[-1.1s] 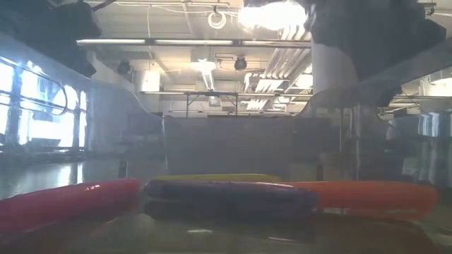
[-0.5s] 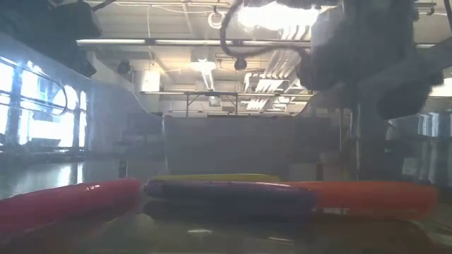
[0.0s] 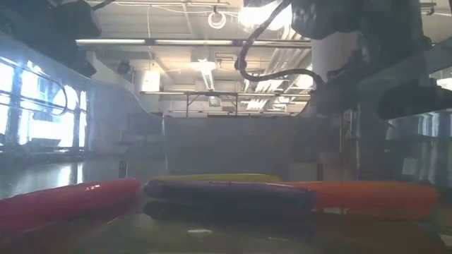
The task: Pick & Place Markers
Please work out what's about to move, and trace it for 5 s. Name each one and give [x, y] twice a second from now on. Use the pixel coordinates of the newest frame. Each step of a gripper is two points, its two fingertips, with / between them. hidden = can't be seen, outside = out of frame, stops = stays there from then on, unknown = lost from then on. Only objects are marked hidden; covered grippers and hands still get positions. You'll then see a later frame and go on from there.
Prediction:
magenta marker: hidden hidden [330, 52] [273, 47] [225, 92] hidden hidden hidden hidden hidden hidden
left gripper: [95, 71]/[89, 77] [95, 71]/[89, 77] [96, 70]/[90, 76] [97, 66]/[95, 79] [92, 68]/[96, 80] [86, 69]/[89, 78] [85, 69]/[87, 77] [84, 69]/[86, 76] [84, 69]/[86, 76] [86, 69]/[89, 77] [94, 71]/[99, 80]
right gripper: [366, 181]/[380, 182] [366, 164]/[376, 166] [342, 92]/[350, 95] [268, 42]/[275, 45] [217, 87]/[224, 90] [223, 129]/[230, 130] [225, 107]/[231, 108] [227, 84]/[232, 86] [248, 85]/[253, 87] [318, 98]/[331, 101] [343, 100]/[355, 106]

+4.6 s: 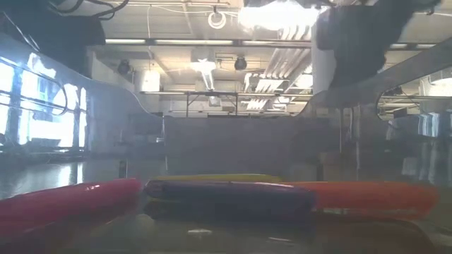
left gripper: [86, 69]/[90, 78] [96, 71]/[101, 81] [129, 66]/[124, 73] [130, 68]/[130, 80] [115, 73]/[111, 78] [101, 56]/[92, 78] stops
right gripper: [332, 101]/[346, 104] [346, 100]/[358, 106] [357, 77]/[367, 91] [363, 55]/[374, 75] stops

